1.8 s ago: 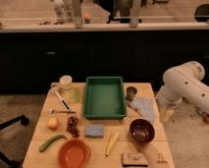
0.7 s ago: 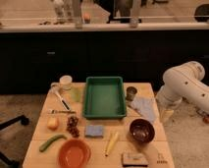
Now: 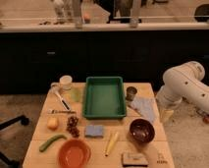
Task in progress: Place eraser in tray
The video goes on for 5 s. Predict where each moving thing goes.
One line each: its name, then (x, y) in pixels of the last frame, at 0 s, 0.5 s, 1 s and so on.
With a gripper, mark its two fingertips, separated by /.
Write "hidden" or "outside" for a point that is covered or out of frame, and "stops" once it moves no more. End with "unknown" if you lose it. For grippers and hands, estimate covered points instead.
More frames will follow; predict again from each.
robot's right gripper: (162, 122)/(156, 98) (164, 125)/(157, 100) (165, 133)/(155, 106) (168, 143)/(154, 114) (167, 148)/(150, 118) (167, 148)/(150, 119) (161, 154)/(140, 125) (158, 161)/(135, 132) (154, 163)/(132, 135) (154, 163)/(132, 135) (152, 164)/(128, 137)

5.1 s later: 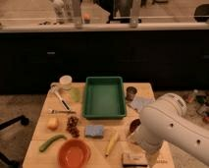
robot's right gripper: (152, 165)/(128, 138) (146, 166)/(124, 141) (141, 166)/(121, 141) outside/(119, 144) outside/(119, 148) outside/(122, 147) outside/(123, 145) outside/(124, 146) outside/(122, 148) outside/(120, 149) outside/(123, 148)

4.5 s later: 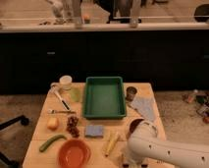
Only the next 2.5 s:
whiteboard eraser: (135, 159) (135, 159) (135, 159) (133, 160) (131, 160) (129, 161)
robot's right gripper: outside/(120, 149) outside/(123, 148) outside/(125, 147) outside/(128, 148) (132, 163)/(130, 155) (126, 160)/(126, 159)

